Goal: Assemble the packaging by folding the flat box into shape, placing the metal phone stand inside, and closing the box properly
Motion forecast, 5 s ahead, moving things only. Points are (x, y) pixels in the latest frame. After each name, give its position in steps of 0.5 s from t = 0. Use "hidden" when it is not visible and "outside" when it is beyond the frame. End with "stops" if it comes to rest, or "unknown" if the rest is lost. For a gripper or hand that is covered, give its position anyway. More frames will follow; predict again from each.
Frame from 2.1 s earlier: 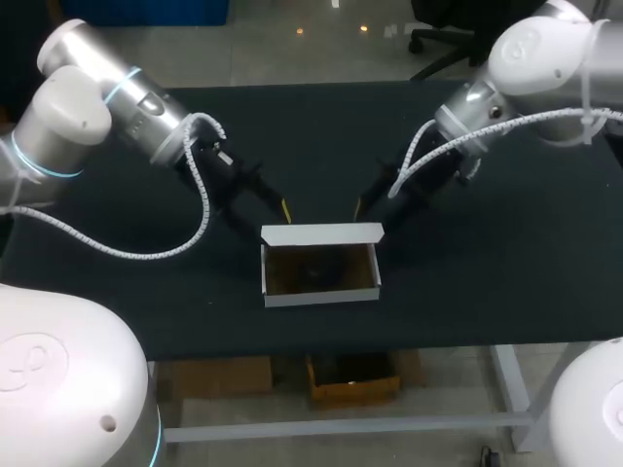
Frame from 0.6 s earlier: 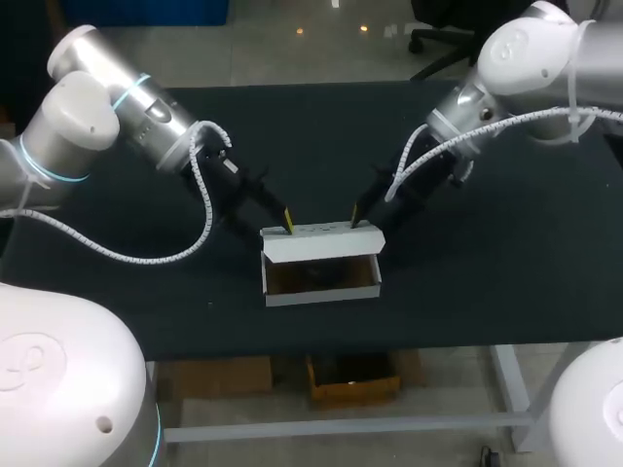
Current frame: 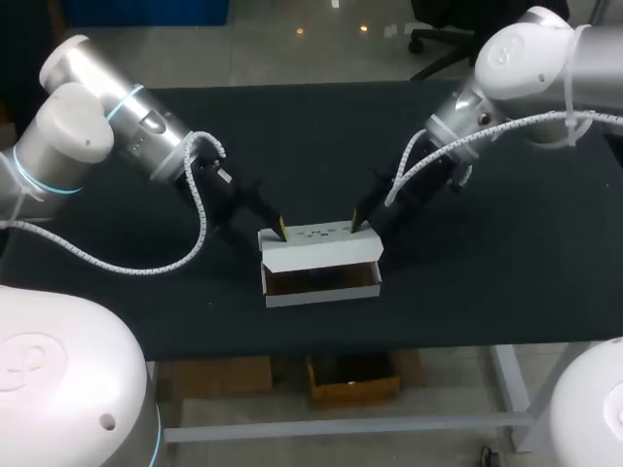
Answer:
robot's left gripper: (270, 243) (264, 234) (257, 216) (260, 199) (273, 186) (282, 183) (289, 192) (292, 193) (295, 216) (294, 233) (297, 224)

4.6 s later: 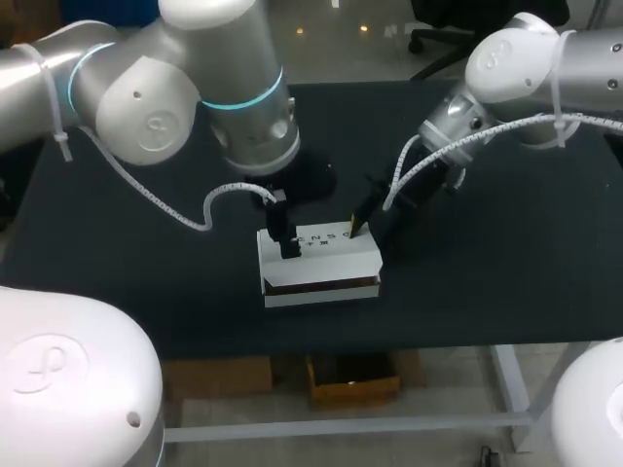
robot's left gripper: (293, 230) (298, 223) (300, 242) (295, 251) (294, 250) (293, 252) (292, 248) (294, 253) (296, 259) stops

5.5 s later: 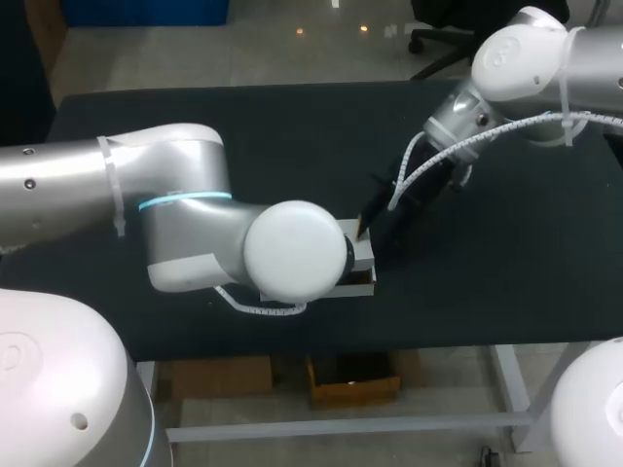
robot's left gripper: (299, 261) (298, 264) (297, 269) (297, 269) (297, 269) (297, 270) (293, 271) (291, 267) (273, 256) (273, 262) (274, 266)
robot's right gripper: (372, 240) (383, 239) (383, 237) (373, 246) (368, 254) (367, 258) (366, 258) (365, 258) (363, 258) (364, 259) (364, 264)

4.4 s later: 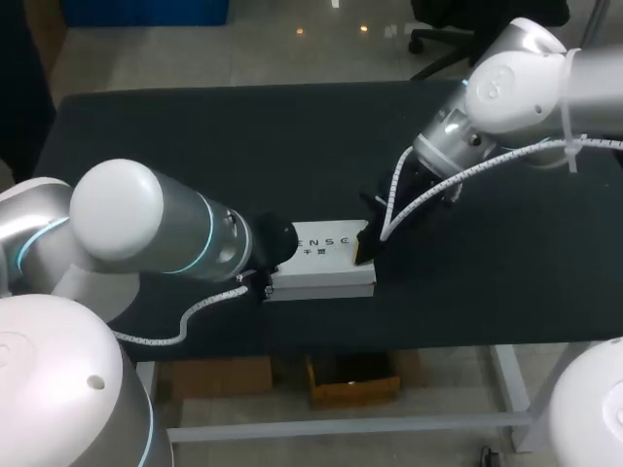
robot's left gripper: (273, 261) (274, 266) (274, 270) (274, 270) (274, 277) (277, 272) (292, 286) (310, 317) (323, 325) stops
robot's right gripper: (364, 259) (364, 262) (365, 268) (364, 267) (369, 272) (372, 263) (398, 219) (444, 180) (453, 180) (456, 173) (471, 167)

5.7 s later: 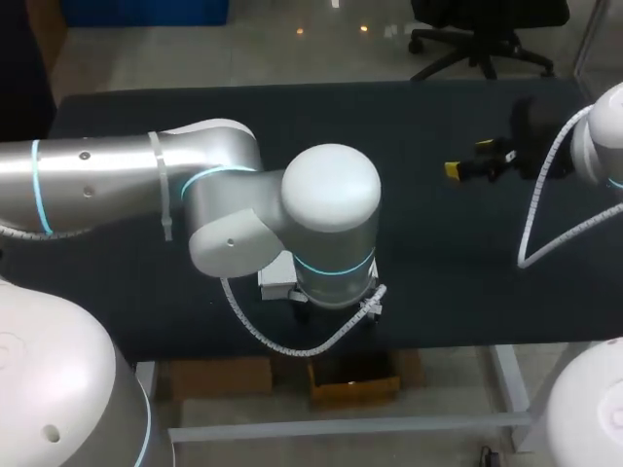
white cardboard box: (316, 258) (316, 258) (315, 255) (312, 236) (309, 217) (307, 197) (304, 177) (301, 156) (299, 137) (297, 127) (297, 125)
robot's left gripper: (334, 320) (331, 306) (326, 291) (320, 275) (317, 250) (313, 225) (307, 204) (305, 181) (302, 162) (302, 143) (304, 144)
robot's right gripper: (470, 158) (468, 156) (477, 150) stops

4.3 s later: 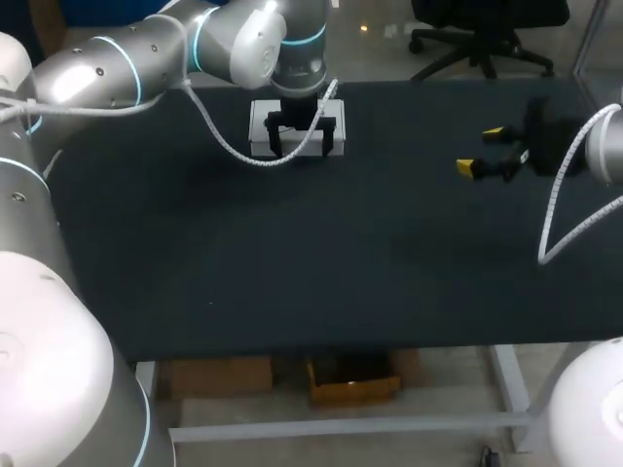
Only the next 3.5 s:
robot's left gripper: (301, 150) (302, 142) (291, 152) (268, 171) (248, 174) (243, 172) (235, 167) (223, 163)

